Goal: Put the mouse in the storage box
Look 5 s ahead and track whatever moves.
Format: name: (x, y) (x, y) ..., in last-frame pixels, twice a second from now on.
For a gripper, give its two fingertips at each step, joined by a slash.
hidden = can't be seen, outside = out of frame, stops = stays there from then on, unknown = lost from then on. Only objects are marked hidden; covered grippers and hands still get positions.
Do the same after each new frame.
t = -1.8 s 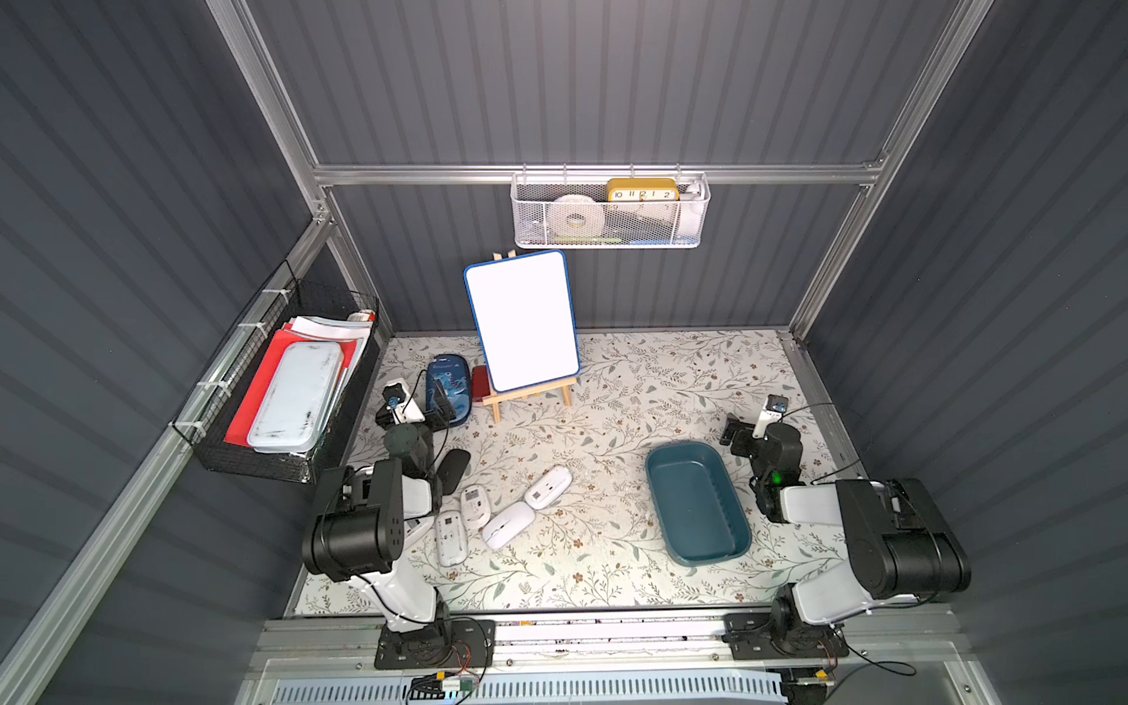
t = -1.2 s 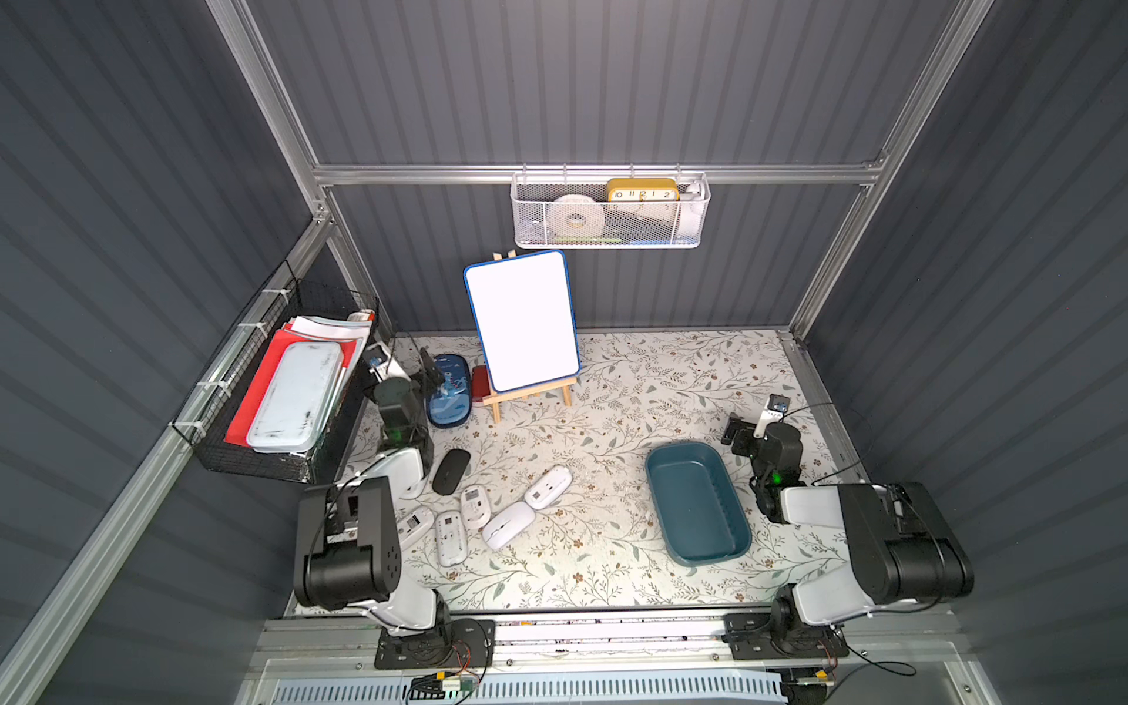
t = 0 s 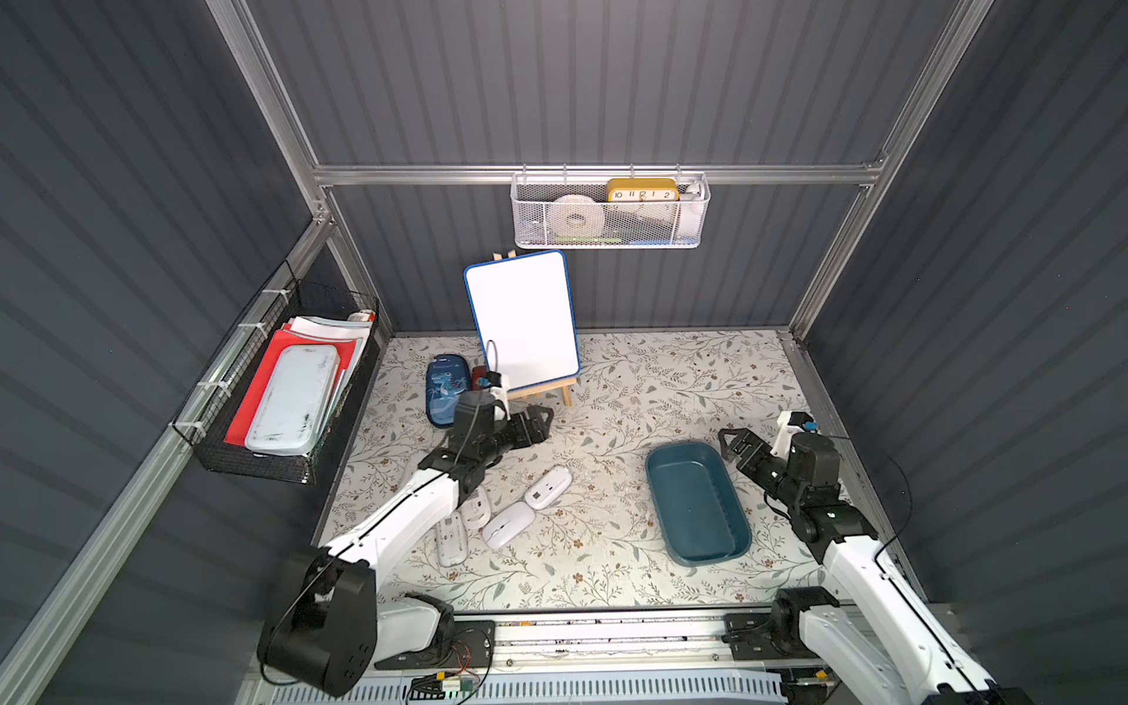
silver and white mouse: (548, 486) (548, 488) (552, 496) (569, 507) (582, 513) (588, 509) (593, 434) (602, 422) (611, 424) (624, 428) hidden
robot's left gripper: (520, 418)/(551, 413) (552, 449)/(584, 448) (545, 480)/(580, 475) (555, 499)/(589, 494) (572, 509)/(596, 508) (576, 506)/(601, 505) (585, 429)/(613, 433) (591, 413)/(618, 427) (598, 418)/(624, 432) (591, 420)/(629, 440) (530, 426)/(578, 426)
robot's right gripper: (721, 432)/(750, 451) (720, 435)/(748, 453) (721, 435)/(750, 454) (721, 436)/(749, 454) (721, 438)/(750, 457) (716, 439)/(742, 458) (691, 423)/(705, 440) (637, 413)/(647, 417) (599, 412)/(612, 412) (603, 416)/(611, 415) (665, 438)/(677, 435)

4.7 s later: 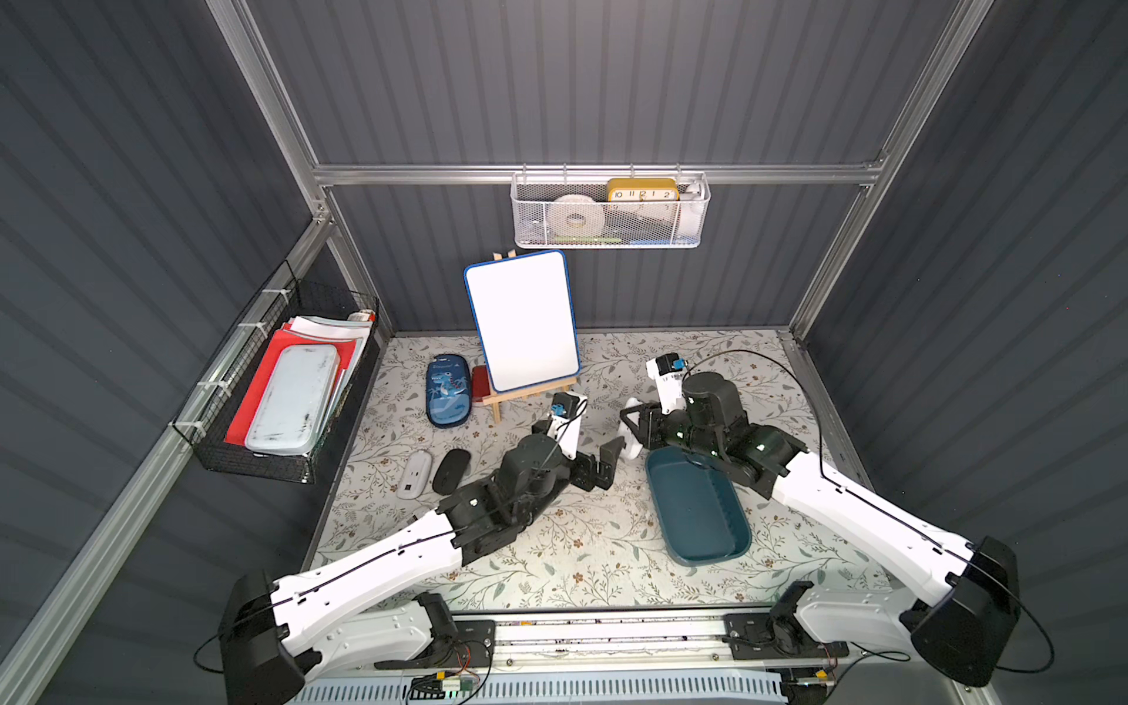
silver and white mouse: (631, 430) hidden hidden hidden hidden hidden hidden (671, 444) stops
teal storage box: (696, 502) (696, 502) (696, 502) (678, 484) (663, 469) stops
robot's left gripper: (573, 418)/(619, 437) (522, 440)/(569, 437) (528, 444)/(574, 440) (528, 442)/(574, 439) (528, 441)/(574, 438) (536, 448)/(581, 445) (535, 464)/(576, 454) (518, 489)/(556, 472) (518, 508)/(554, 487) (521, 489)/(546, 451) (515, 525)/(528, 478)
robot's right gripper: (622, 413)/(632, 411) (679, 457)/(689, 452) (679, 448)/(688, 442) (670, 434)/(679, 427) (668, 426)/(677, 419) (656, 438)/(682, 417) (653, 425)/(686, 404) (654, 432)/(690, 412) stops

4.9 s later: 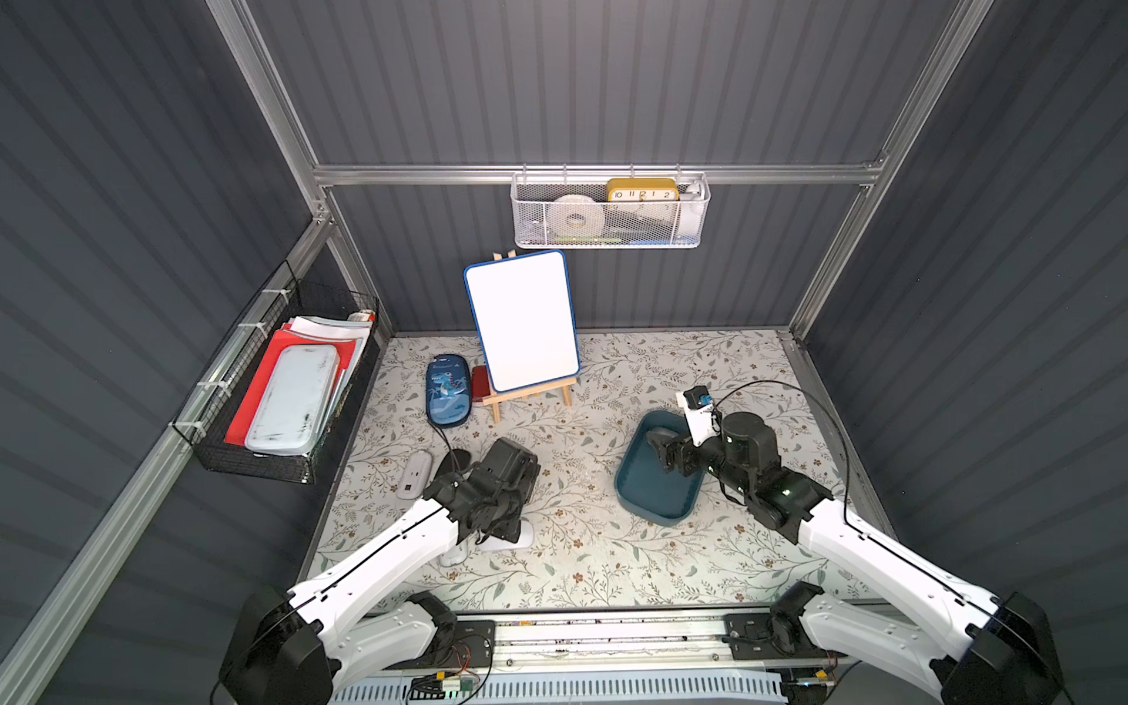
flat white mouse: (506, 536) (508, 536) (509, 534) (509, 527) hidden hidden (604, 384) hidden hidden (661, 462) (661, 462)
robot's left gripper: (517, 517)/(532, 471) (515, 554)/(527, 508) (516, 553)/(529, 509) (515, 547)/(523, 520) (539, 525)/(554, 502) (564, 465)/(588, 455) (586, 401)/(614, 408) (634, 396)/(659, 403) (669, 439)/(692, 429) (666, 471)/(685, 456) (669, 473)/(693, 452)
robot's right gripper: (649, 434)/(683, 415) (647, 435)/(681, 415) (646, 436)/(679, 416) (645, 438)/(678, 417) (647, 436)/(681, 417) (661, 425)/(700, 412) (675, 398)/(708, 393) (731, 407)/(771, 421) stops

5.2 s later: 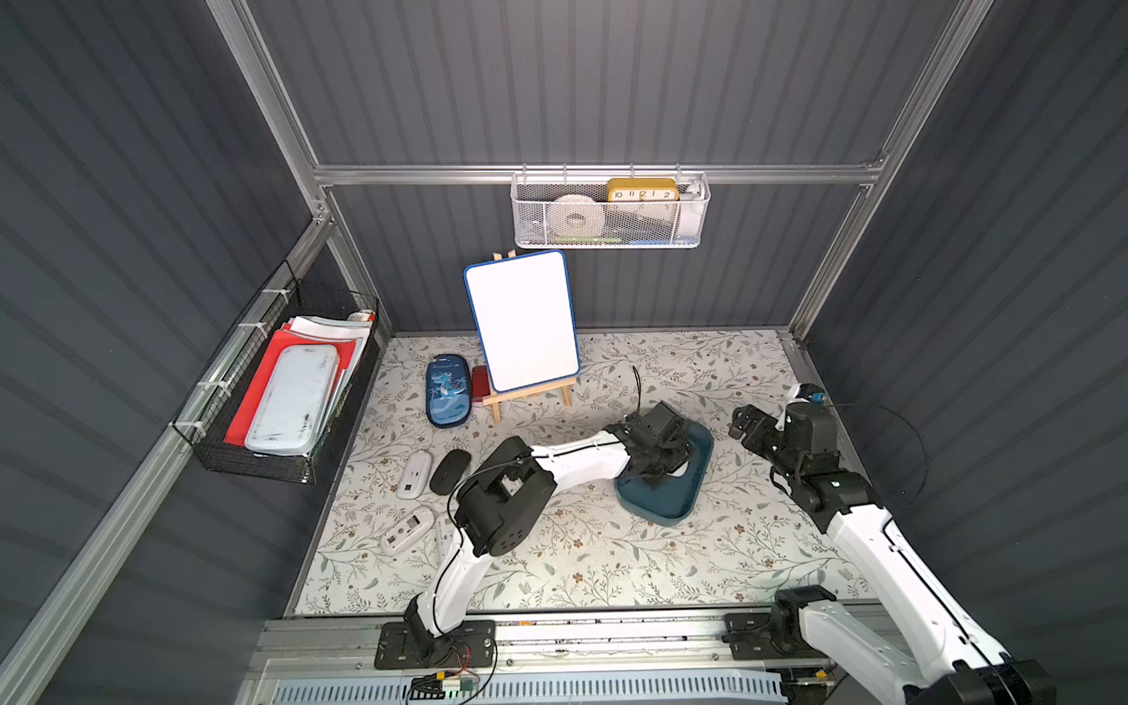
rounded white mouse: hidden hidden (474, 502) (474, 502) (474, 502) (477, 502) (480, 502) (481, 501) (485, 498) (488, 495) (501, 492)
robot's left gripper: (669, 474)/(695, 453) (660, 455)/(691, 433) (515, 470)/(544, 434) (458, 480)/(484, 444) (461, 489)/(487, 456) (461, 491)/(487, 456) (463, 505)/(489, 470) (466, 506)/(493, 470) (470, 510)/(497, 475) (474, 497)/(495, 474) (484, 493)/(513, 468)

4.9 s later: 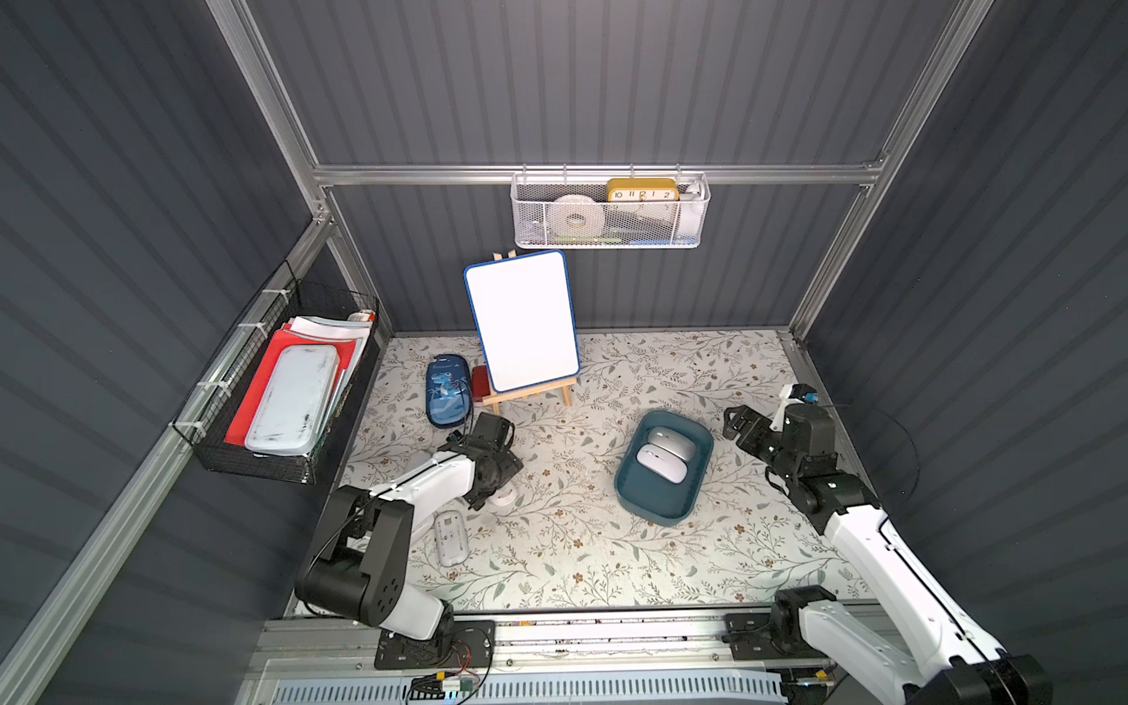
rounded white mouse: (500, 492) (505, 492) (511, 480) (529, 432) (551, 348) (569, 364) (572, 374) (571, 378) (569, 384) hidden (672, 485)
robot's left gripper: (483, 493)/(511, 468) (491, 496)/(519, 474) (494, 495)/(517, 480) (517, 437)/(540, 424) (546, 338)/(572, 347) (562, 357)/(583, 378) (569, 364)/(588, 387) (565, 372)/(584, 394) (531, 368)/(571, 393) (476, 397)/(521, 389) (476, 401)/(520, 391)
robot's right gripper: (727, 411)/(761, 428) (728, 410)/(762, 427) (728, 409)/(763, 427) (724, 411)/(754, 428) (680, 395)/(700, 403) (624, 376)/(642, 375) (569, 383)/(586, 378) (565, 381)/(574, 378) (578, 384)/(586, 380) (661, 439)/(671, 438) (673, 474)/(684, 472)

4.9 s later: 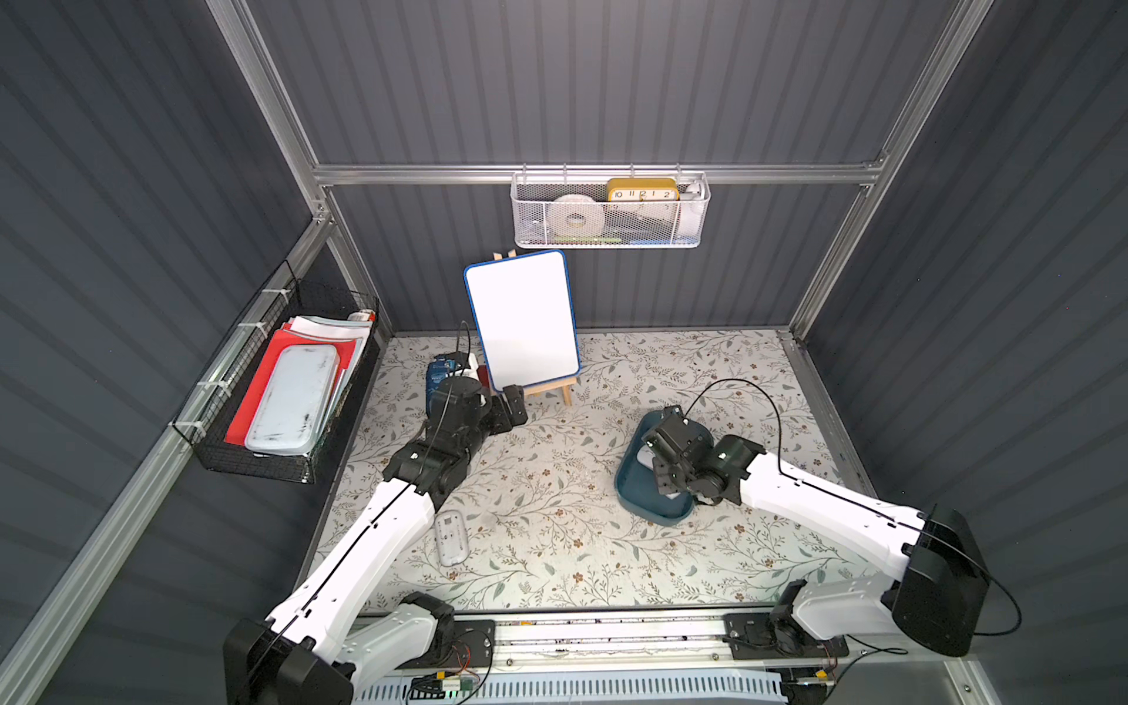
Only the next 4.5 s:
rounded white mouse: (670, 483) (682, 492) hidden hidden (691, 504) stops
robot's left gripper: (474, 400)/(518, 389) (479, 405)/(523, 395) (481, 406)/(524, 396) (480, 424)/(519, 407) (483, 436)/(518, 414) (467, 491)/(497, 455) (459, 515)/(484, 473) (452, 501)/(474, 458) (421, 456)/(452, 426) (434, 463)/(465, 436)
robot's right gripper: (666, 468)/(677, 467) (704, 471)/(715, 468) (687, 475)/(698, 473) (672, 482)/(692, 476) (659, 483)/(693, 474) (655, 469)/(694, 459) (655, 466)/(697, 456) (659, 461)/(700, 453) stops

